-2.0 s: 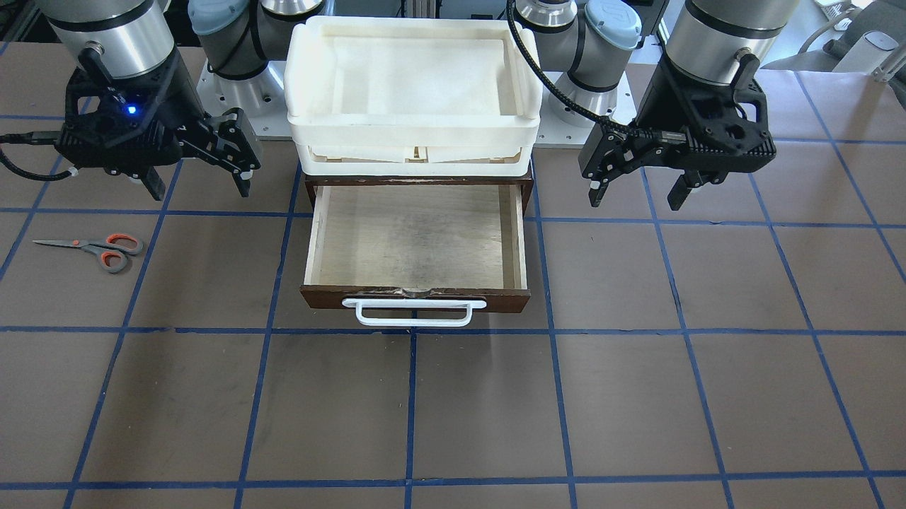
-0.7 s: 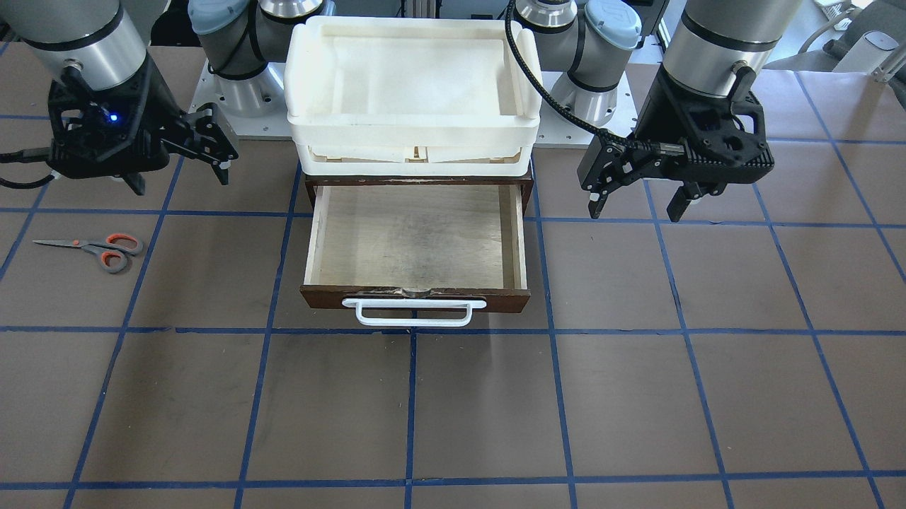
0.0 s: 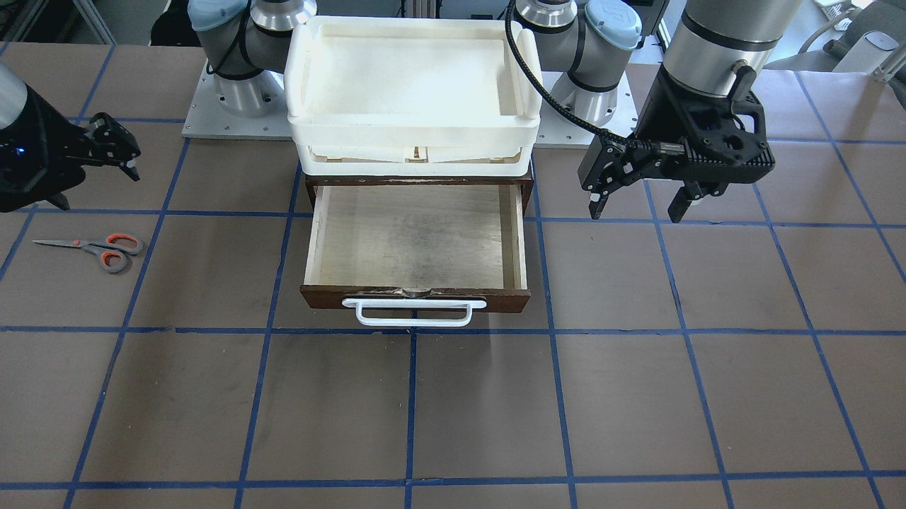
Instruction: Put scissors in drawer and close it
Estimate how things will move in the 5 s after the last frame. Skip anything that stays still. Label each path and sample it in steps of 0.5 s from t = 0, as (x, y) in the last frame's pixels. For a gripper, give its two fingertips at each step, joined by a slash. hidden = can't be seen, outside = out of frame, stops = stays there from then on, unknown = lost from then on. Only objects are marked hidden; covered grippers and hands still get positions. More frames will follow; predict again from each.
grey and orange scissors: (99, 250) (99, 250) (99, 250) (99, 250) (99, 250) (99, 250) (88, 250) (75, 250) (97, 240) (137, 225) (248, 224)
robot's right gripper: (139, 167)/(78, 196) (79, 167)/(37, 207) (87, 178)/(62, 219) (97, 193)/(80, 233) (100, 198)/(86, 235) (98, 206)/(87, 234) (95, 212)/(89, 228) (82, 217)/(76, 230) (49, 220)/(42, 235) (97, 207)/(90, 225) (247, 196)/(243, 214)

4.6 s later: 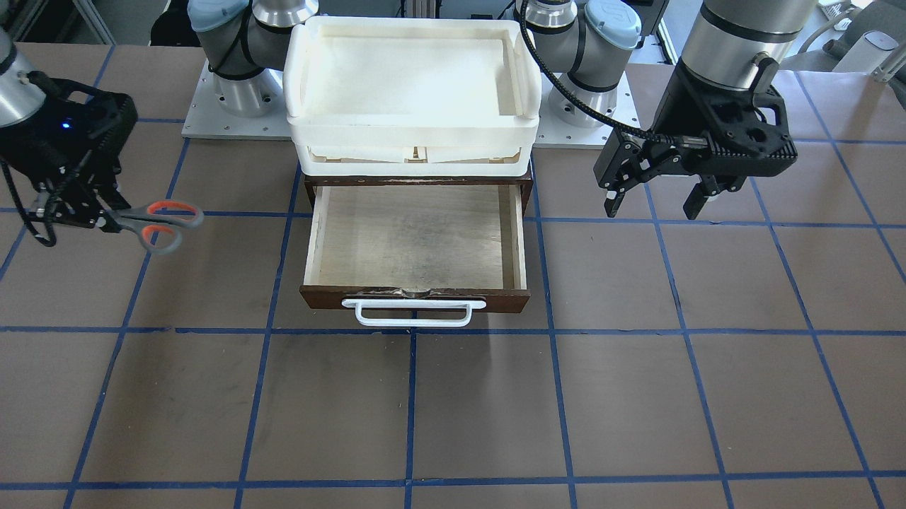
grey and orange scissors: (147, 221) (283, 225) (377, 231) (400, 241) (424, 251) (432, 255) stops
robot's left gripper: (684, 215)/(611, 214) (678, 214)/(607, 213) (678, 216)/(607, 215) (678, 216)/(607, 215) (678, 217)/(607, 216) (678, 216)/(608, 215) (680, 216)/(609, 216) (644, 237)/(572, 236) (562, 296)/(493, 292) (509, 345)/(443, 342) (473, 365)/(411, 363)
robot's right gripper: (127, 203)/(121, 222) (285, 196)/(283, 214) (388, 200)/(388, 217) (423, 201)/(423, 217) (420, 194)/(421, 211) (405, 173)/(403, 224) (325, 140)/(297, 195) (286, 125)/(219, 161) (283, 114)/(205, 130) (274, 116)/(195, 122) (264, 119)/(185, 122)

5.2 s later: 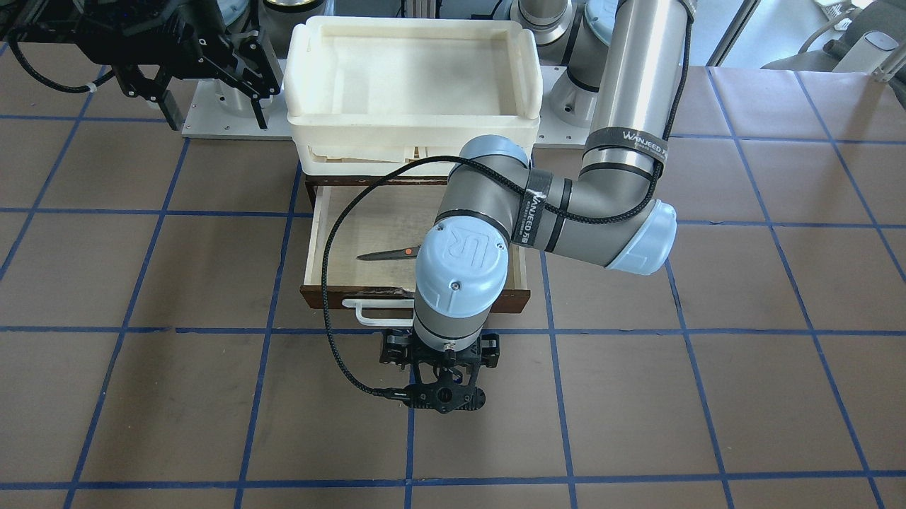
grey and orange scissors: (432, 255) (432, 252) (432, 250) (432, 246) (434, 237) (435, 227) (436, 216) (436, 207) (436, 198) stops
wooden drawer with white handle: (415, 252) (415, 249) (415, 246) (415, 242) (418, 233) (420, 224) (421, 215) (421, 207) (421, 199) stops
robot's left gripper: (468, 365)/(408, 363) (470, 348)/(411, 347) (470, 332)/(412, 330) (468, 319)/(410, 318) (473, 306)/(415, 306) (478, 291)/(421, 291) (481, 278)/(424, 279) (482, 267)/(425, 267) (481, 255)/(425, 255) (476, 241)/(421, 241) (474, 234)/(420, 234)

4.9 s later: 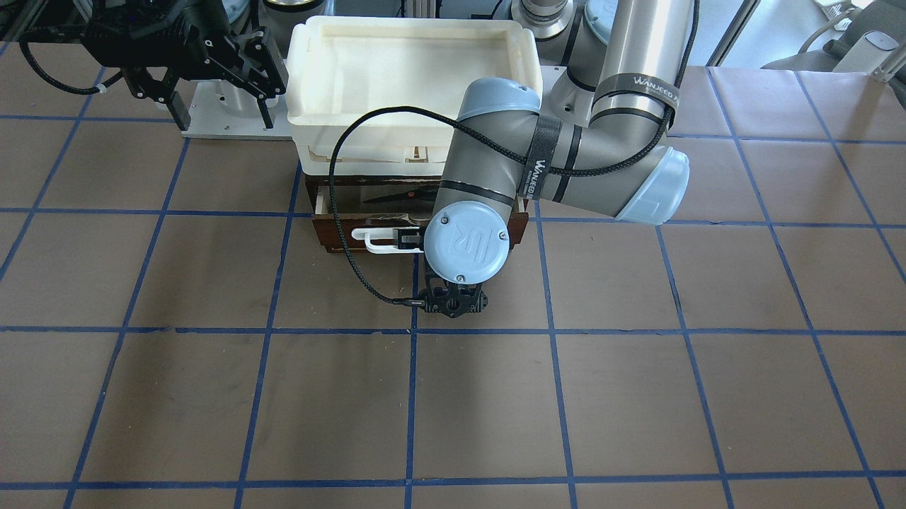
wooden drawer with white handle: (420, 195) (419, 190) (419, 184) (418, 178) stops
robot's left gripper: (475, 236)/(421, 236) (474, 228)/(420, 229) (478, 215)/(424, 216) (481, 204)/(427, 206) (483, 197)/(430, 198) (482, 192)/(429, 194) (480, 189)/(427, 191) (480, 192)/(425, 194) (493, 204)/(436, 204) (548, 217)/(483, 215) (598, 189)/(526, 182)

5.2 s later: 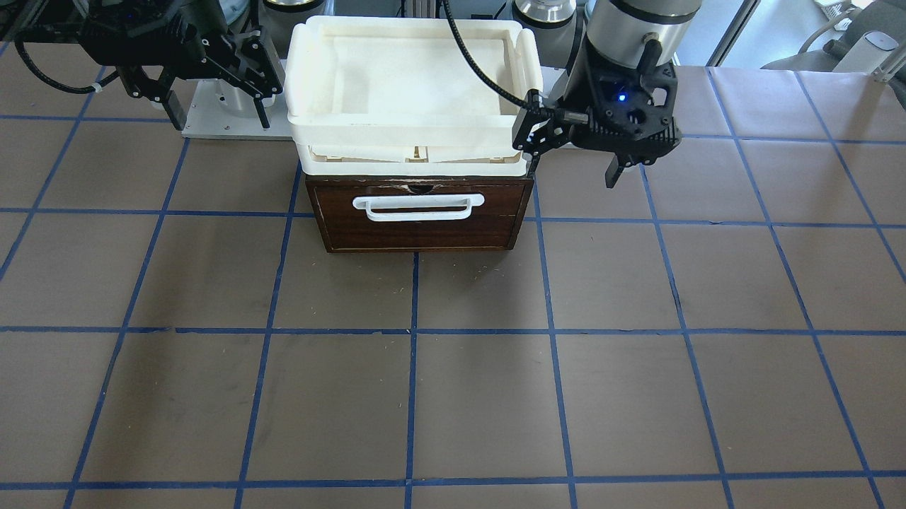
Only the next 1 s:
robot's left gripper: (613, 182)/(541, 173) (651, 187)/(577, 178) (652, 184)/(579, 177)

